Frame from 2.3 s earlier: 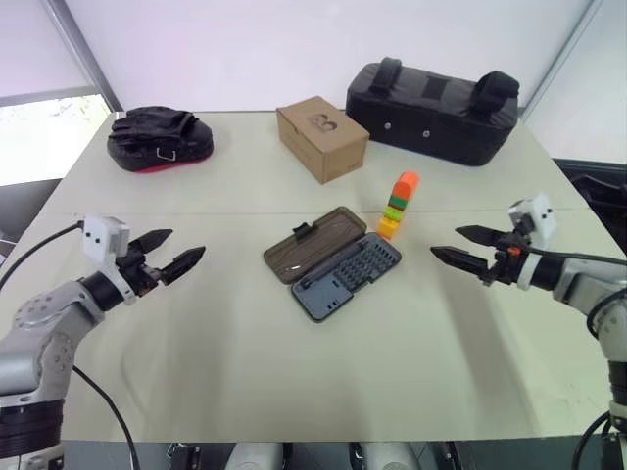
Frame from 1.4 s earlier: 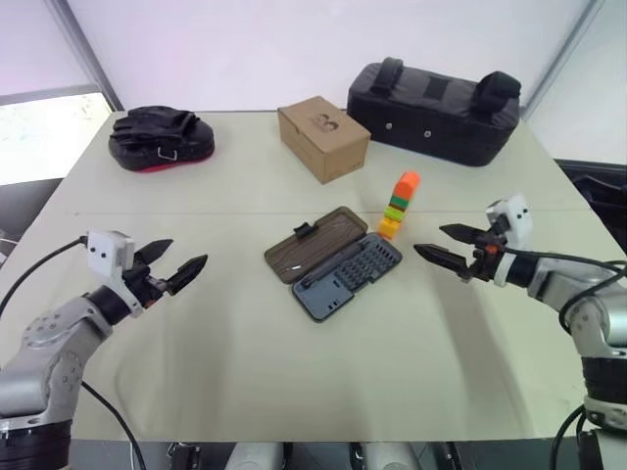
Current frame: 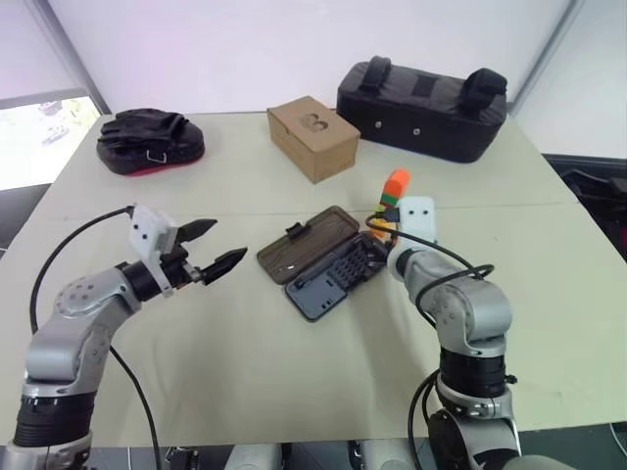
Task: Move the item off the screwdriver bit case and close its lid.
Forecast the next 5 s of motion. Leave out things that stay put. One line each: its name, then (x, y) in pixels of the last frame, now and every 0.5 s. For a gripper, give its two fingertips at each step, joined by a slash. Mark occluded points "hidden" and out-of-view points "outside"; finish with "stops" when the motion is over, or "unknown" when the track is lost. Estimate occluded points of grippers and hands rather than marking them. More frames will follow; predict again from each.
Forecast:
colorful toy block tower: (388, 204) (389, 203) (387, 200) (460, 202) (533, 205) (561, 216) (572, 219) (579, 221) stops
left gripper: (218, 221)/(248, 248) (218, 228)/(249, 254) (218, 232)/(249, 258) (244, 238)/(273, 269) (271, 244)/(297, 280) (271, 244)/(296, 279) (269, 242)/(294, 276) (267, 239)/(292, 271) (250, 219)/(275, 247) (264, 216)/(282, 244) (286, 233)/(292, 248)
right gripper: (385, 232)/(357, 235) (393, 226)/(362, 228) (394, 219)/(371, 221) (464, 219)/(441, 221) (534, 219)/(511, 220) (563, 232)/(538, 231) (577, 245)/(546, 243) (589, 258)/(550, 256) (482, 243)/(452, 274) (412, 217)/(391, 254) (406, 213)/(384, 251)

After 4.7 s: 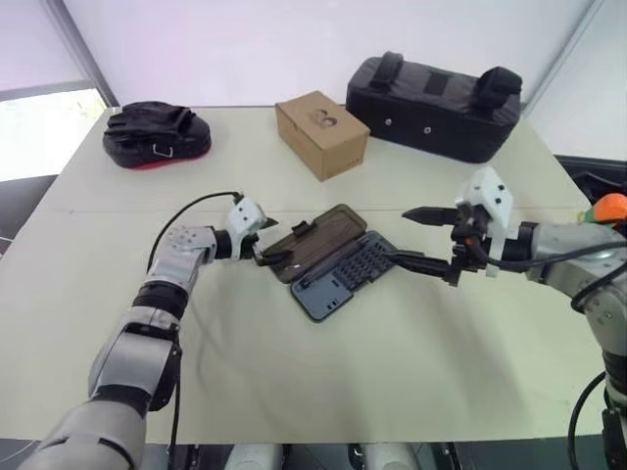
colorful toy block tower: (580, 221) (580, 221) (580, 221) (580, 221) (580, 221) (567, 218) (571, 219) (571, 219) (566, 218) (562, 217) (571, 219)
screwdriver bit case: (329, 262) (327, 274) (321, 286) (314, 299) (312, 304) (305, 303) (308, 303) (308, 303) (305, 303) (304, 301) (308, 295)
left gripper: (279, 222)/(293, 253) (291, 240)/(292, 245) (291, 246)/(292, 252) (290, 253)/(291, 259) (288, 232)/(290, 264) (269, 243)/(275, 275) (273, 335)/(272, 341) (276, 329)/(275, 335) (274, 339)/(272, 344) stops
right gripper: (401, 214)/(382, 255) (409, 212)/(386, 249) (412, 216)/(388, 250) (414, 219)/(389, 251) (411, 220)/(387, 252) (398, 220)/(377, 252) (376, 224)/(358, 255) (360, 232)/(345, 264) (345, 250)/(340, 262) (342, 253)/(341, 258) (349, 240)/(349, 244)

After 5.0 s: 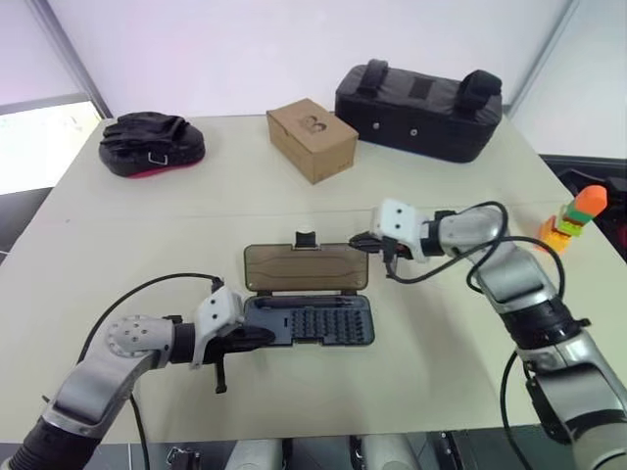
screwdriver bit case: (308, 295) (311, 292) (310, 291) (308, 296) (314, 308) (320, 317) stops
left gripper: (276, 335)/(274, 340) (288, 278)/(287, 283) (229, 244)/(228, 248) (275, 255)/(274, 259) (289, 292)/(288, 297) (299, 325)/(297, 331) (308, 266)/(307, 271) (326, 265)/(324, 269) (337, 274)/(334, 277) (346, 281)/(343, 285) (340, 283)/(336, 287)
right gripper: (349, 240)/(349, 244) (356, 241)/(356, 245) (354, 241)/(355, 245) (352, 228)/(346, 257) (384, 195)/(373, 224) (407, 171)/(389, 202) (345, 304)/(341, 314) (321, 337)/(321, 342) (316, 335)/(316, 340) (310, 335)/(310, 340) (307, 335)/(307, 340)

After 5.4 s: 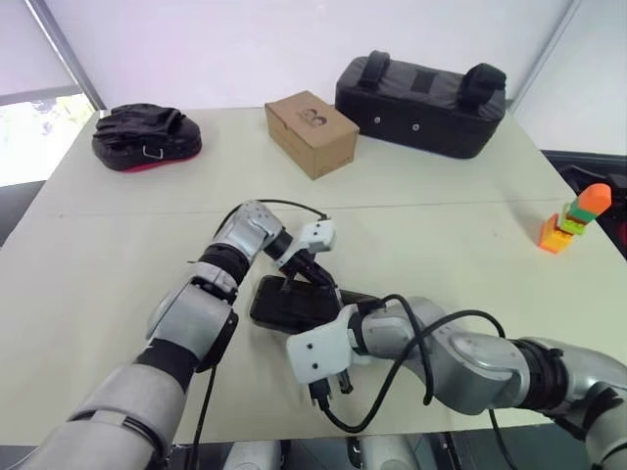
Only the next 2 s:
colorful toy block tower: (575, 218) (571, 218) (568, 217) (561, 214) (564, 219)
screwdriver bit case: (318, 314) (316, 313) (309, 314) (300, 318) (302, 319)
left gripper: (335, 285)/(331, 288) (333, 286)/(329, 289) (322, 288)/(318, 291) (311, 290)/(306, 293) (312, 292)/(308, 295)
right gripper: (306, 336)/(306, 341) (298, 342)/(297, 346) (294, 346)/(293, 351) (289, 349)/(288, 354) (290, 350)/(289, 354)

